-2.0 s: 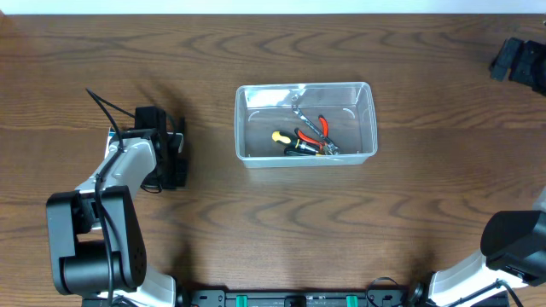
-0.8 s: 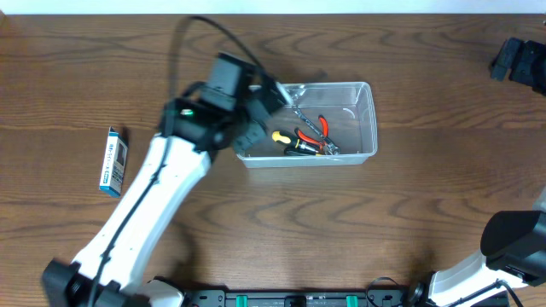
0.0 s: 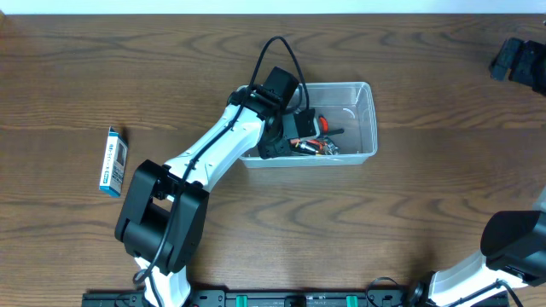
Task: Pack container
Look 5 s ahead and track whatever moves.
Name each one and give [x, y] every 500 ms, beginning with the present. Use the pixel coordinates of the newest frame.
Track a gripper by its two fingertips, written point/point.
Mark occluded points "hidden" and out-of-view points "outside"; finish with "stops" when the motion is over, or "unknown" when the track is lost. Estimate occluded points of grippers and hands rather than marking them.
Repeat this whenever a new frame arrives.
small black-handled hammer: [311, 136] [310, 153] stops
blue and white box: [113, 162] [113, 162] [113, 162] [113, 162] [113, 162] [116, 161] [118, 161] [120, 160] hidden hidden [289, 144]
robot's left gripper: [279, 131]/[282, 150] [255, 98]/[269, 130] [112, 93]/[162, 112] [73, 136]/[120, 137] [101, 159]/[140, 159] [115, 162]/[142, 162] [123, 162]/[134, 162] [123, 152]/[127, 152] [209, 95]/[213, 99] [292, 126]/[292, 130] [294, 131]/[296, 150]

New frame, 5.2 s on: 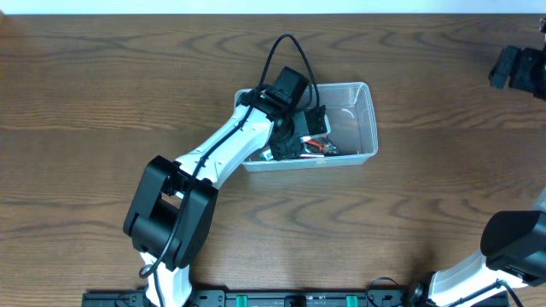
blue and white box: [289, 144] [288, 134] [283, 119] stops
robot's left gripper: [291, 125]/[294, 151] [283, 95]/[290, 124] [260, 71]/[279, 107] [147, 74]/[192, 87] [113, 104]/[165, 106] [122, 185]/[176, 188] [126, 212]/[178, 215] stops
robot's right gripper: [492, 75]/[542, 88] [491, 77]/[541, 90] [488, 76]/[538, 89] [413, 60]/[458, 56] [394, 87]/[437, 86] [409, 173]/[459, 178] [418, 214]/[469, 221] [421, 213]/[473, 220] [413, 175]/[465, 176] [400, 175]/[448, 173] [397, 175]/[444, 173]

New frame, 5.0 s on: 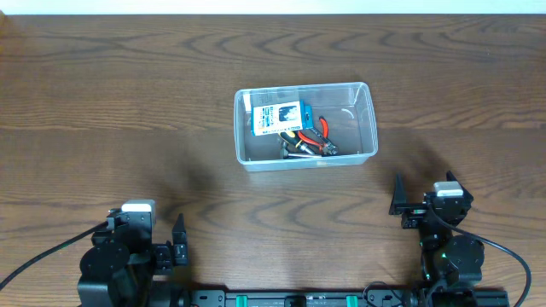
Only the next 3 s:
robot's left gripper: [127, 213]/[179, 217] [127, 213]/[179, 217] [154, 186]/[201, 195] [166, 170]/[211, 182] stops

